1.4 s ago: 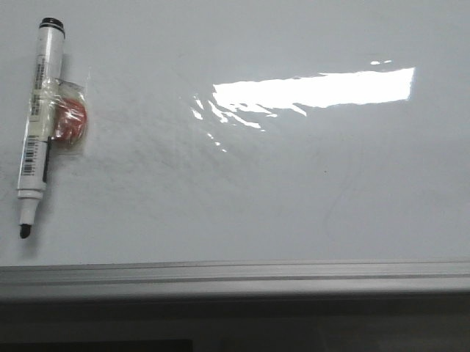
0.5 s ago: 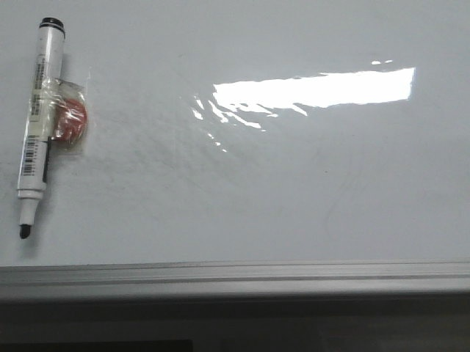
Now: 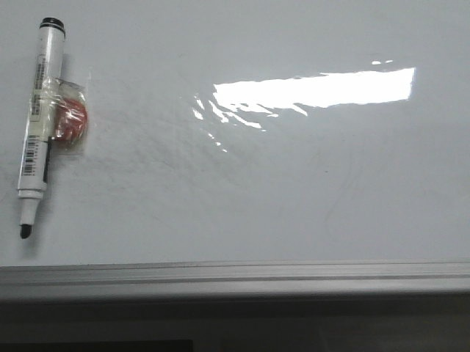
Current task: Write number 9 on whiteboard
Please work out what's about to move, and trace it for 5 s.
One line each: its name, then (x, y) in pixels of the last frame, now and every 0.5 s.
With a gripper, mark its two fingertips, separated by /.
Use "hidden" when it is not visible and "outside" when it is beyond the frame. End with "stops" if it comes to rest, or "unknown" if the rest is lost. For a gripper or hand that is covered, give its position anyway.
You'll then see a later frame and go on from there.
white marker with taped red magnet: (44, 123) (44, 123) (44, 123) (44, 123) (44, 123) (56, 121) (85, 116) (115, 110) (145, 92) (178, 55) (211, 18)
left gripper: outside outside outside outside outside (46, 144)/(33, 141) (77, 150)/(60, 135) (108, 157)/(88, 129) (126, 161)/(104, 126) outside outside

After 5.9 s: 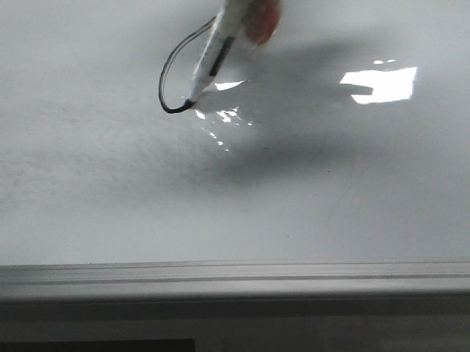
white marker with taped red magnet: (235, 19) (253, 7) (206, 60) (170, 66) (156, 69) (79, 92) (61, 104) (57, 116) (60, 120) stops
left gripper: outside outside (26, 88)/(7, 45) (115, 120)/(90, 84) (150, 133)/(123, 99) (87, 138)/(62, 132) (74, 145)/(48, 145) (77, 138)/(42, 152) (52, 88)/(17, 117) outside outside
right gripper: outside outside (209, 10)/(250, 9) (173, 10)/(223, 10) (160, 9)/(214, 9) (117, 0)/(224, 23) (116, 0)/(225, 25) (117, 0)/(226, 26) outside outside outside

